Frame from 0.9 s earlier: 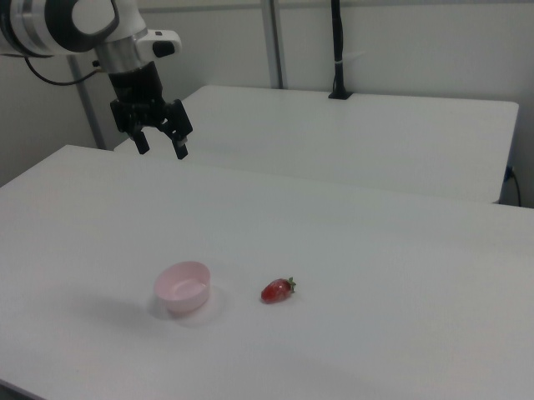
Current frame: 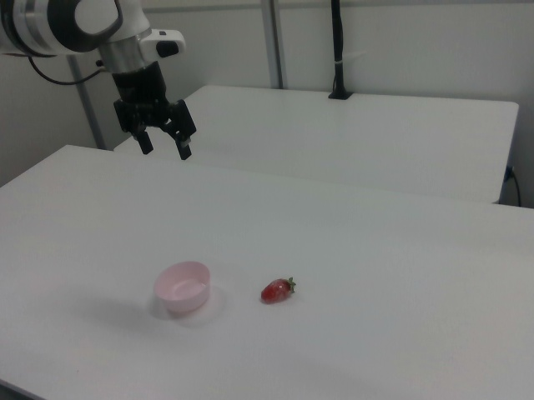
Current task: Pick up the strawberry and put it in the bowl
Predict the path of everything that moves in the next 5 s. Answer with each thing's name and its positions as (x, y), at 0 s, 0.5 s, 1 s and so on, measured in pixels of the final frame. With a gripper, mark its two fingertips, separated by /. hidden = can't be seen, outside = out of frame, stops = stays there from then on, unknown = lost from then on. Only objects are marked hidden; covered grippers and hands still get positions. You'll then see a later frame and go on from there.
red strawberry: (278, 291) (278, 291) (278, 291) (278, 291) (278, 291) (278, 291) (278, 291) (278, 291) (255, 277) (232, 261) (209, 251)
gripper: (187, 157)/(152, 153) (187, 157)/(152, 153) (185, 157)/(150, 152) (193, 160)/(159, 153) (255, 205)/(236, 182) (286, 264)/(264, 242) (292, 293)/(271, 269) (281, 305)/(262, 281) (280, 303)/(269, 290) (270, 285)/(259, 274) (212, 260)/(198, 253)

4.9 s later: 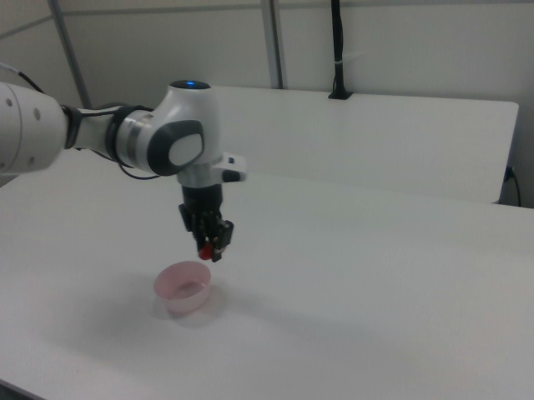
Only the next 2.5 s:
red strawberry: (211, 248) (196, 269) (182, 289) stops
gripper: (219, 260)/(206, 252) (197, 275)/(183, 269) (203, 281)/(176, 270) (194, 214)/(166, 203) (198, 181)/(170, 170) unknown

